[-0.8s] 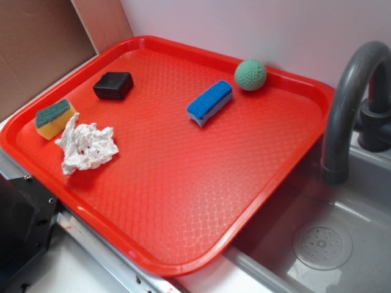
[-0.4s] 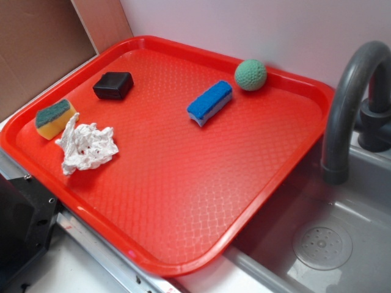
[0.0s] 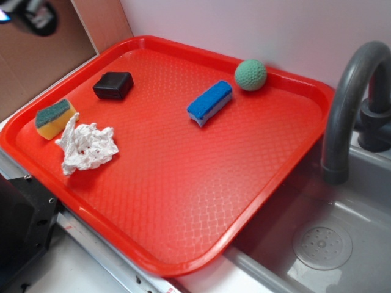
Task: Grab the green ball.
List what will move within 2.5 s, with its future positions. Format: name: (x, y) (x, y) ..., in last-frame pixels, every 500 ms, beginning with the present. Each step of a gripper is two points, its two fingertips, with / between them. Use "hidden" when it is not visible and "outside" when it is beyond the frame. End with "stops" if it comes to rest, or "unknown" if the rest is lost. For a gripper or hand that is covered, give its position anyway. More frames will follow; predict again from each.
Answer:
robot's right gripper: (7, 13)/(43, 20) (111, 21)/(140, 26) (172, 33)/(207, 45) (205, 47)/(241, 60) (224, 50)/(259, 61) (244, 71)/(275, 83)

